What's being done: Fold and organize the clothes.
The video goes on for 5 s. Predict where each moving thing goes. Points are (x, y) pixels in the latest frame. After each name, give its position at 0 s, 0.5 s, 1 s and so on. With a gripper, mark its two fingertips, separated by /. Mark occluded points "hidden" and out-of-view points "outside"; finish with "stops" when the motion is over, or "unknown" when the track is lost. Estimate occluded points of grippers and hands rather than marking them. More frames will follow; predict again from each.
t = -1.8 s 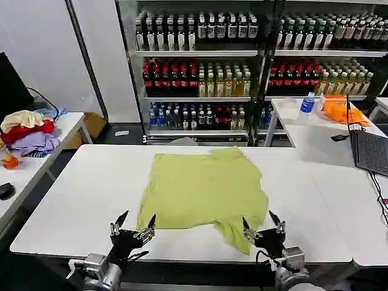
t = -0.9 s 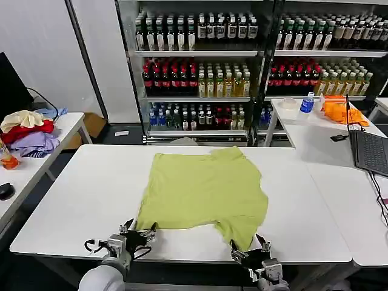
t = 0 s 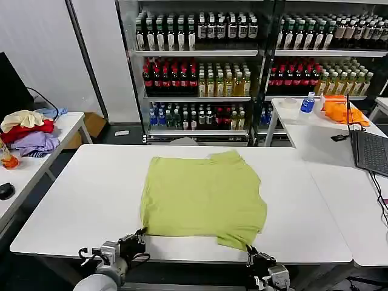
lime green T-shirt: (205, 198) (204, 201) (204, 195) (203, 194) (203, 193) (203, 193) (204, 193) (203, 194) (205, 198) (205, 205) (206, 213)
robot's left gripper: (145, 227)/(146, 227) (141, 223)/(142, 223) (144, 218)/(145, 218) (149, 209)/(150, 209) (144, 201)/(163, 206) (140, 200)/(160, 204) (145, 208)/(148, 209) (146, 213)/(147, 213) (145, 215)/(145, 215) (143, 226)/(143, 226) (122, 229)/(145, 231)
robot's right gripper: (249, 244)/(249, 244) (263, 230)/(263, 230) (258, 210)/(258, 210) (251, 197)/(251, 197) (238, 201)/(256, 192) (245, 205)/(264, 197) (250, 215)/(269, 209) (259, 217)/(259, 217) (263, 222)/(263, 222) (271, 234)/(271, 234) (266, 235)/(289, 229)

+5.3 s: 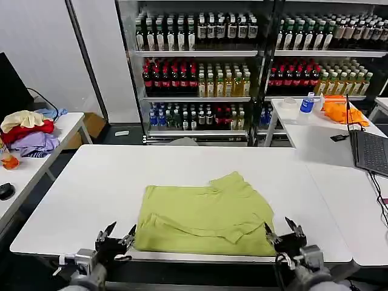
robot's left gripper: (115, 223)/(138, 226) (124, 201)/(144, 203) (135, 188)/(153, 191) (147, 186)/(151, 186) (153, 189)/(154, 189) (150, 187)/(151, 187) (148, 186)/(149, 186) (149, 197)/(149, 197) (145, 207)/(156, 210) (141, 206)/(160, 211) (141, 215)/(161, 216)
robot's right gripper: (262, 220)/(284, 214) (243, 191)/(262, 186) (232, 180)/(249, 176) (227, 178)/(244, 175) (235, 179)/(235, 179) (237, 176)/(237, 176) (242, 170)/(242, 170) (252, 183)/(252, 183) (252, 198)/(259, 196) (248, 206)/(268, 200) (255, 211)/(277, 206)

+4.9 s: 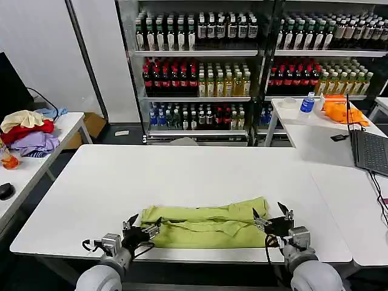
lime green T-shirt: (207, 226) (208, 226) (209, 226) (195, 225) (163, 218) (166, 217) (176, 218) (184, 220) stops
robot's left gripper: (140, 213)/(160, 215) (152, 217)/(156, 216) (156, 219)/(156, 219) (143, 217)/(144, 217) (101, 199)/(101, 199) (124, 185)/(124, 185) (159, 188)/(160, 188) (181, 201)/(196, 196) (189, 202)/(206, 201) (154, 205)/(171, 203) (150, 213)/(166, 210)
robot's right gripper: (255, 209)/(276, 203) (258, 216)/(279, 211) (259, 216)/(281, 211) (261, 212)/(282, 207) (258, 206)/(280, 201) (256, 204)/(277, 199) (255, 204)/(276, 198) (255, 204)/(276, 198) (254, 203)/(275, 197) (252, 204)/(274, 198) (256, 204)/(278, 198)

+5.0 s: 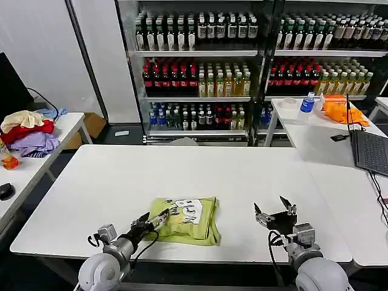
lime green T-shirt: (184, 221) (186, 222) (190, 222) (131, 211) (89, 198) (113, 195) (162, 191) (174, 190) (177, 191) (180, 191) (180, 191)
robot's left gripper: (150, 213)/(166, 210) (164, 213)/(164, 213) (164, 214)/(164, 213) (129, 204)/(130, 204) (70, 175)/(70, 175) (123, 188)/(123, 188) (182, 181)/(186, 182) (204, 168)/(222, 171) (167, 160)/(185, 160) (129, 171)/(148, 168) (121, 178)/(140, 175)
robot's right gripper: (256, 204)/(278, 198) (259, 202)/(281, 197) (260, 203)/(282, 198) (259, 199)/(280, 194) (252, 194)/(274, 189) (256, 199)/(279, 195) (266, 202)/(289, 199) (265, 200)/(288, 196) (239, 186)/(259, 183) (208, 177)/(225, 176) (207, 173)/(207, 173)

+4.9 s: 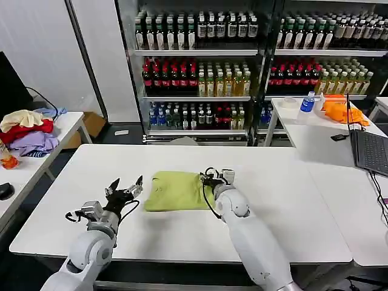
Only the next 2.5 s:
lime green T-shirt: (180, 191) (181, 190) (204, 182) (209, 181) stops
robot's left gripper: (121, 177)/(141, 175) (120, 179)/(139, 176) (121, 180)/(140, 177) (124, 180)/(143, 177) (128, 178)/(148, 177) (131, 177)/(151, 177)
robot's right gripper: (208, 173)/(208, 173) (207, 172)/(207, 172) (224, 165)/(224, 165) (231, 160)/(248, 157) (244, 163)/(262, 159) (264, 178)/(286, 175)

